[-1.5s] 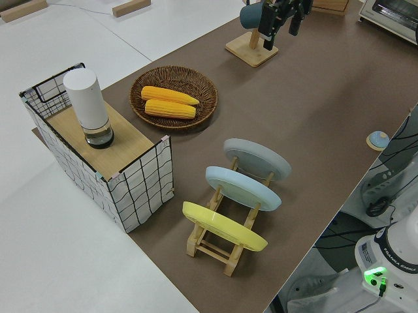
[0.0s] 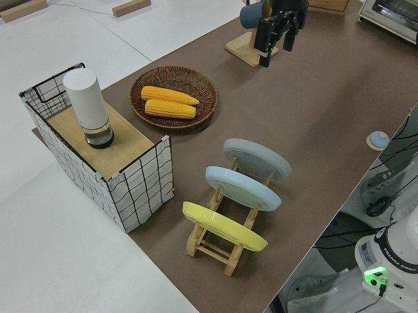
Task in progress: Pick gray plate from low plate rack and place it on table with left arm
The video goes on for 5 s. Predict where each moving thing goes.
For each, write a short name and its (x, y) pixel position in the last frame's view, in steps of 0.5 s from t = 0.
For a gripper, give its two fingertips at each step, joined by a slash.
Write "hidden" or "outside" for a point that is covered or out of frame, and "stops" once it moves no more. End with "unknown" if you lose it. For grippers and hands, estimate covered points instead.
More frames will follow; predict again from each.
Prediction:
gray plate: (257, 160) (257, 160) (257, 160) (257, 160) (257, 160) (257, 160) (258, 159) (264, 145) (274, 128) (287, 111) (299, 98)
black robot gripper: (264, 66)/(287, 51) (261, 88)/(283, 71) (258, 109)/(278, 91) (255, 130)/(273, 111) (250, 149)/(266, 130) (247, 163)/(260, 147) (250, 160)/(254, 155) (256, 143)/(258, 139) (264, 126)/(267, 122) (275, 111)/(278, 107) (284, 99)/(287, 95)

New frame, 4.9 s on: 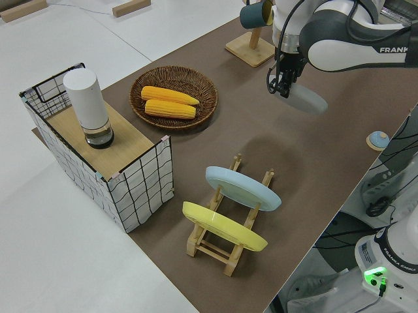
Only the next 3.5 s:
gray plate: (298, 96) (299, 110) (299, 123) (295, 130) (291, 138) stops
black robot gripper: (284, 97)/(287, 93) (283, 111)/(286, 107) (281, 125)/(285, 120) (274, 133)/(283, 123) (267, 142)/(281, 127) (259, 129)/(280, 110) (256, 101)/(280, 81) (254, 64)/(280, 48)

